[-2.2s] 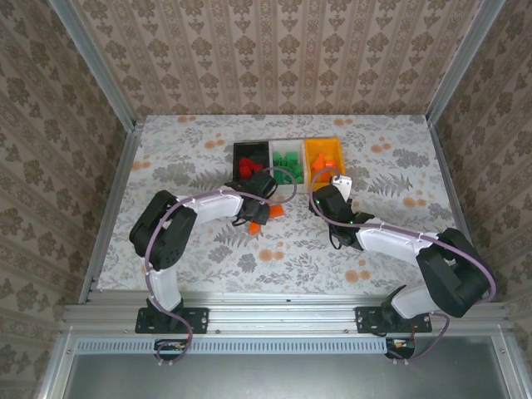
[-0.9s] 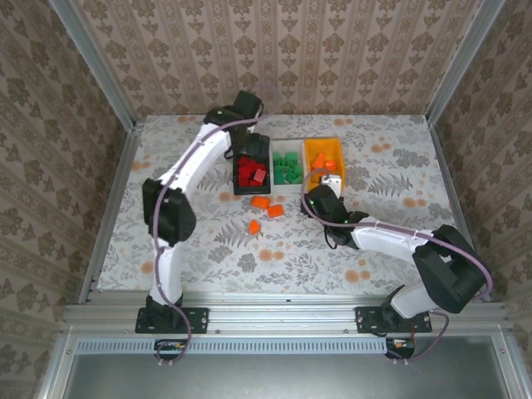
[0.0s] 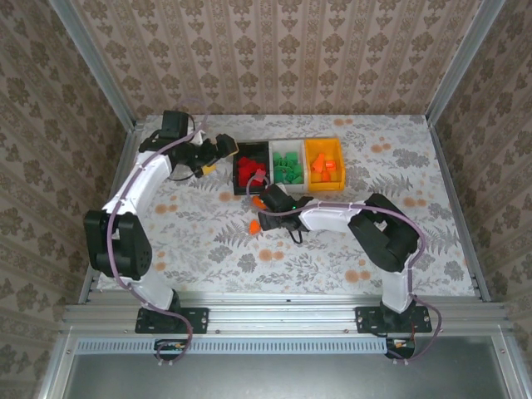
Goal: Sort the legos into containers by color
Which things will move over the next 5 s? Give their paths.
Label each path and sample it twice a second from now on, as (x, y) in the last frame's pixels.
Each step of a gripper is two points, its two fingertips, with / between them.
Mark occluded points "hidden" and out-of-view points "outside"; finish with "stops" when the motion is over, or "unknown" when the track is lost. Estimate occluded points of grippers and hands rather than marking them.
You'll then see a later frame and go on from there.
small rounded orange lego: (254, 227) (254, 227) (254, 227) (254, 227) (254, 227) (254, 227) hidden hidden hidden (323, 175) (323, 175)
robot's left gripper: (216, 166)/(236, 151) (218, 166)/(236, 151) (233, 167)/(248, 150) (243, 172)/(257, 155) (242, 172)/(257, 155) (213, 169)/(226, 148) (213, 169)/(226, 149) (213, 169)/(226, 148) (243, 182)/(259, 165) (241, 181)/(257, 163) (226, 175)/(240, 155)
robot's right gripper: (267, 218)/(288, 211) (269, 212)/(280, 208) (295, 176)/(308, 175) (322, 156)/(335, 157) (318, 159)/(336, 159) (246, 228)/(267, 219) (247, 230)/(261, 224) (253, 213)/(262, 210) (323, 152)/(331, 153) (319, 159)/(335, 159) (260, 194)/(284, 193)

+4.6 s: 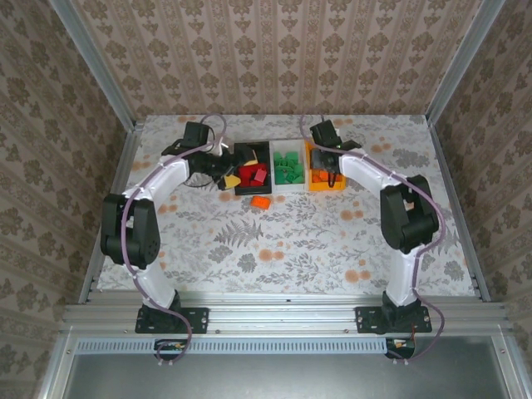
long orange lego brick: (260, 202) hidden hidden hidden hidden hidden hidden hidden hidden (320, 165) (322, 162)
robot's left gripper: (240, 180)/(256, 162) (224, 174)/(238, 155) stops
robot's right gripper: (318, 160)/(334, 161) (255, 202)/(280, 201) (248, 198)/(271, 199) (250, 201)/(272, 202) (255, 202)/(271, 203) (263, 209)/(279, 209) (268, 214)/(284, 213) (271, 199)/(288, 198) (307, 153)/(323, 156) (313, 151)/(333, 155) (316, 150)/(339, 154)

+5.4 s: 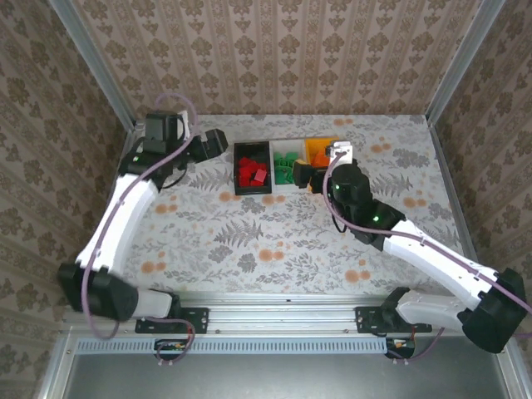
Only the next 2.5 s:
robot's left gripper: (196, 150)/(223, 141) (164, 177)/(196, 172) (165, 189)/(194, 192) (159, 190)/(188, 189) stops
robot's right gripper: (301, 161)/(334, 158) (339, 173)/(371, 168) (355, 189)/(384, 187) (357, 182)/(386, 182) stops

